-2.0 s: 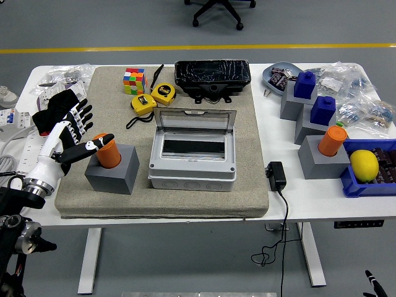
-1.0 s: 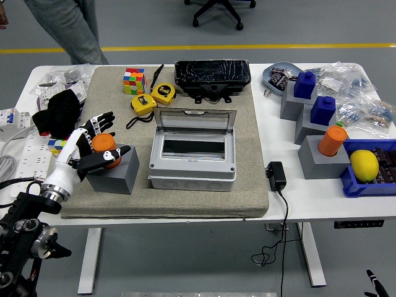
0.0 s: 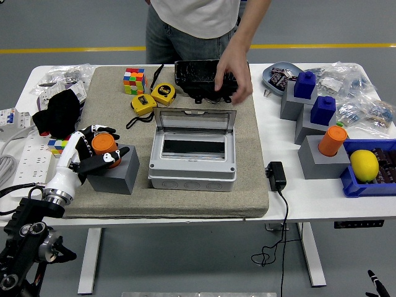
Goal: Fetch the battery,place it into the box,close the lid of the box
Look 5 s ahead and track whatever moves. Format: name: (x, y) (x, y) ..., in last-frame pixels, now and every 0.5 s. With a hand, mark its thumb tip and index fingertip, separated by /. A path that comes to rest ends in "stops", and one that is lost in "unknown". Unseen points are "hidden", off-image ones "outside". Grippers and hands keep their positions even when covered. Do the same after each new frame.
orange cylindrical battery: (106, 151) (107, 151) (109, 152) (110, 152) (111, 153) (110, 152) (108, 149) (109, 140) (118, 116) (170, 131) (210, 155)
left robot hand: (129, 149)/(114, 131) (133, 148)/(118, 132) (137, 147)/(122, 132) (139, 147)/(124, 136) (141, 147)/(125, 145) (140, 146)/(123, 146) (139, 139)/(121, 140) (143, 132)/(123, 132) (156, 118)/(134, 112) (204, 147)/(184, 131) (244, 174)/(225, 160)
human hand on the left: (149, 3)/(150, 7) (164, 7)/(159, 9) (170, 11)/(164, 13) (170, 15)/(165, 18) (166, 21)/(162, 24) (167, 21)/(165, 26) (164, 24)/(160, 28) outside outside outside outside
human hand on the right: (217, 89)/(233, 102) (213, 102)/(233, 111) (192, 108)/(200, 120) (178, 108)/(178, 123) stops

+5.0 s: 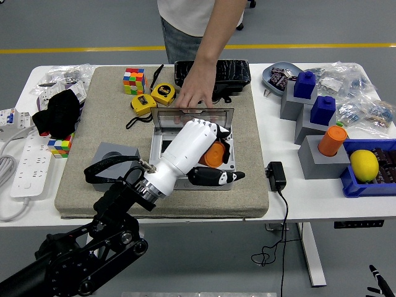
orange cylindrical battery: (210, 155) (218, 154) (207, 147) (200, 146) (198, 145) (197, 145) (196, 145) (197, 144) (197, 143) (197, 143) (198, 148)
left robot hand: (244, 174)/(225, 160) (250, 173)/(233, 159) (242, 162)/(222, 149) (238, 158)/(214, 146) (238, 156)/(212, 145) (237, 156)/(211, 145) (235, 156)/(209, 145) (236, 153)/(209, 144) (236, 153)/(209, 143) (236, 153)/(209, 142) (236, 154)/(212, 137)

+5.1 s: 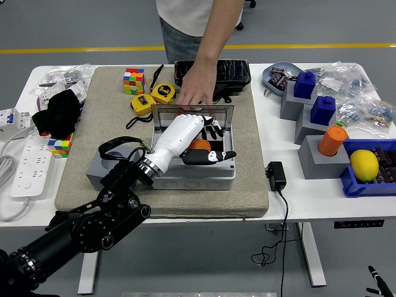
transparent hinged box lid: (192, 118) (192, 118) (192, 118) (192, 119) (192, 119) (192, 119) (192, 121) (192, 129) (192, 140) (192, 144) (192, 144)
left robot hand: (236, 154)/(213, 135) (242, 155)/(225, 131) (261, 149)/(249, 120) (259, 123)/(245, 92) (242, 110)/(224, 82) (229, 129)/(208, 103) (224, 137)/(201, 112) (231, 148)/(207, 126) (232, 142)/(209, 122) (231, 116)/(207, 95) (132, 49)/(119, 15)
human hand on the right: (177, 108)/(177, 122) (177, 108)/(177, 122) (177, 108)/(177, 122) (177, 108)/(177, 122) (177, 108)/(178, 122) (177, 108)/(178, 122) (177, 108)/(178, 122) (176, 109)/(179, 121) (165, 104)/(175, 109) (145, 86)/(158, 91) outside

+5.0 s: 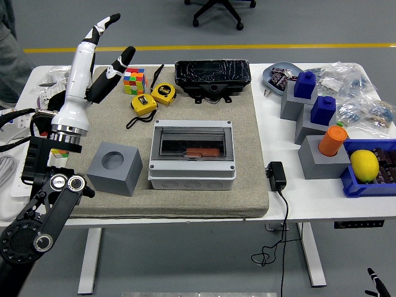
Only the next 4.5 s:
left robot hand: (132, 49)/(119, 15) (96, 75)/(107, 68) (80, 80)/(101, 81) (60, 75)/(84, 72) (50, 75)/(77, 73) (49, 76)/(77, 76) (55, 80)/(82, 81) (58, 85)/(85, 87) (60, 87)/(86, 89) (64, 86)/(85, 85)
right robot hand: (369, 269)/(365, 291) (369, 270)/(365, 293) (367, 271)/(364, 294) (365, 272)/(362, 294) (366, 272)/(363, 294) (369, 278)/(365, 295) (371, 289)/(368, 296) outside outside (358, 294)/(355, 296)

